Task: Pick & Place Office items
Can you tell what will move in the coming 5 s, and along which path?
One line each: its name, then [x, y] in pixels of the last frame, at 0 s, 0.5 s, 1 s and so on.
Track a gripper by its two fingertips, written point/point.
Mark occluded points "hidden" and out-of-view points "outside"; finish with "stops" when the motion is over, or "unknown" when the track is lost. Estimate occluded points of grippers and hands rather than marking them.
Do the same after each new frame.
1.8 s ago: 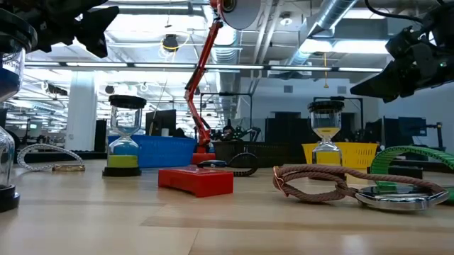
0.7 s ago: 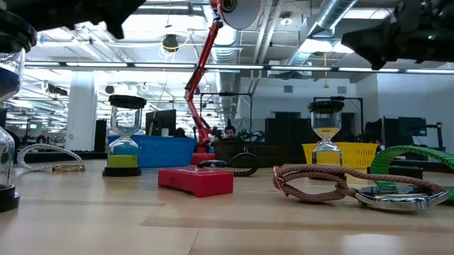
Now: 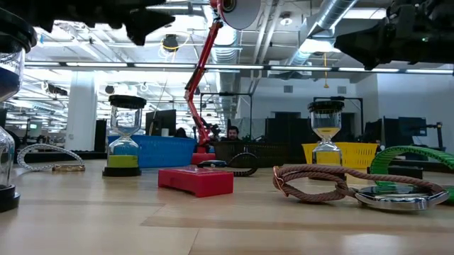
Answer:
gold watch with white braided strap: [51, 158] [51, 158] [51, 158] [51, 158] [51, 158] [52, 158] [53, 159] [75, 139] [119, 97] hidden hidden
robot's left gripper: [175, 19]/[166, 2] [176, 43]/[165, 29] [169, 42]/[165, 30] [78, 114]/[79, 103] [53, 150]/[51, 146] [50, 161]/[46, 161] [50, 161]/[48, 161] [80, 136]/[78, 135] [132, 81]/[132, 80] [147, 107]/[150, 108] [148, 136]/[153, 138]
robot's right gripper: [335, 40]/[333, 45] [336, 52]/[333, 56] [337, 31]/[336, 34] [335, 36]/[335, 39] [334, 40]/[335, 43] [334, 44]/[335, 49] [334, 51]/[336, 55] stops

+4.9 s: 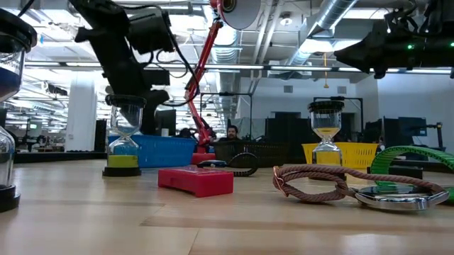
small black rectangular block: [395, 173] [395, 173] [395, 173] [395, 173] [397, 173] [399, 173] [402, 174] [407, 174] [411, 174] [360, 136] [291, 112]
robot's left gripper: [149, 135]/[153, 137] [151, 128]/[159, 130] [178, 87]/[185, 85] [177, 68]/[183, 65] [179, 65]/[185, 62] [180, 64]/[186, 60] stops
robot's right gripper: [333, 54]/[336, 58] [333, 54]/[335, 58] [324, 55]/[324, 58] [343, 98]/[340, 106] [392, 153]/[387, 156] [388, 172]/[383, 173] [392, 166]/[388, 167] [397, 187]/[394, 183] [405, 187]/[399, 184] [351, 148]/[350, 146] [268, 103]/[273, 104]

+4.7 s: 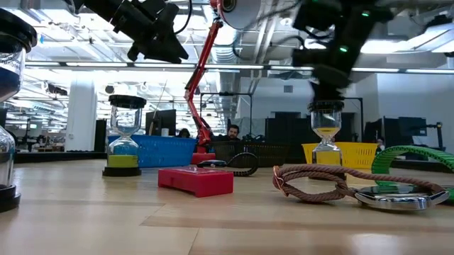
small black rectangular block: [326, 111] [268, 113] [260, 137] hidden hidden hidden hidden hidden hidden hidden hidden
robot's right gripper: [307, 121]/[309, 120] [254, 114]/[260, 116] [249, 153]/[255, 153] [246, 146]/[255, 146] [251, 123]/[258, 125] [267, 85]/[272, 91] [311, 76]/[313, 84] [327, 80]/[326, 90] [339, 64]/[327, 75] [309, 76]/[300, 82] [316, 61]/[299, 74]

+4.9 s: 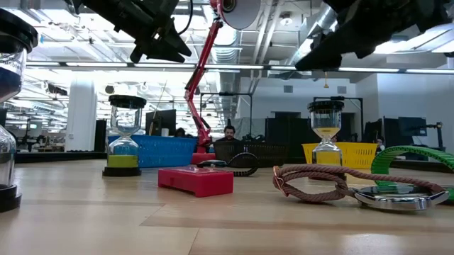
hourglass with yellow sand: [327, 140] [327, 140] [327, 140] [326, 138] [319, 126] [318, 100] [333, 81] [336, 99] [336, 126] [334, 140] [331, 145]
robot's right gripper: [314, 56]/[297, 70] [316, 97]/[299, 105] [317, 111]/[302, 118] [317, 114]/[304, 120] [309, 107]/[300, 112] [303, 74]/[295, 79] [321, 66]/[317, 69] [320, 91]/[324, 90] [325, 124]/[332, 123] [317, 133]/[327, 133] [317, 136]/[330, 137]

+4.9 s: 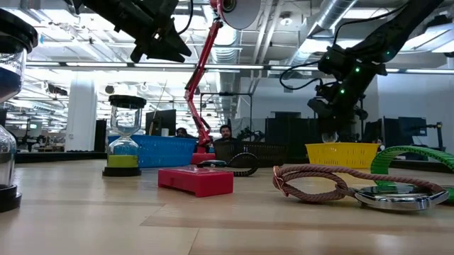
watch with black strap: [229, 164] [229, 164] [229, 164] [229, 164] [229, 164] [229, 164] [229, 164] [229, 164] [229, 164] [230, 160] [214, 130]
robot's left gripper: [185, 60]/[190, 55] [185, 60]/[190, 55] [185, 60]/[190, 55] [185, 59]/[191, 54] [191, 52]/[196, 46] [201, 30]/[201, 21] [257, 44]/[259, 34] [261, 132]/[262, 126] [247, 163]/[246, 161] [243, 166]/[243, 164] [214, 112]/[215, 111]
robot's right gripper: [317, 136]/[328, 137] [316, 126]/[332, 128] [318, 121]/[333, 123] [302, 96]/[313, 101] [304, 61]/[306, 76] [301, 63]/[301, 78] [296, 66]/[296, 80] [299, 70]/[299, 83] stops

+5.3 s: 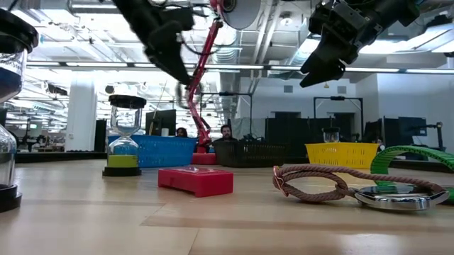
watch with black strap: [187, 93] [154, 123] [157, 123] [164, 122] hidden hidden hidden hidden hidden hidden hidden
robot's left gripper: [186, 84]/[188, 84] [156, 113]/[158, 113] [162, 112]/[164, 112] [167, 112]/[170, 112] [164, 138]/[167, 139] [161, 156]/[165, 157] [166, 139]/[172, 139] [168, 137]/[170, 138] [165, 150]/[165, 150] [160, 148]/[160, 148] [174, 105]/[174, 105]
robot's right gripper: [301, 73]/[301, 86] [300, 72]/[300, 85] [300, 73]/[300, 86] [300, 72]/[300, 86] [299, 72]/[299, 85] [299, 72]/[300, 86] [300, 73]/[300, 86] [300, 73]/[300, 86] [300, 73]/[300, 86] [299, 74]/[299, 87] [297, 95]/[298, 105]

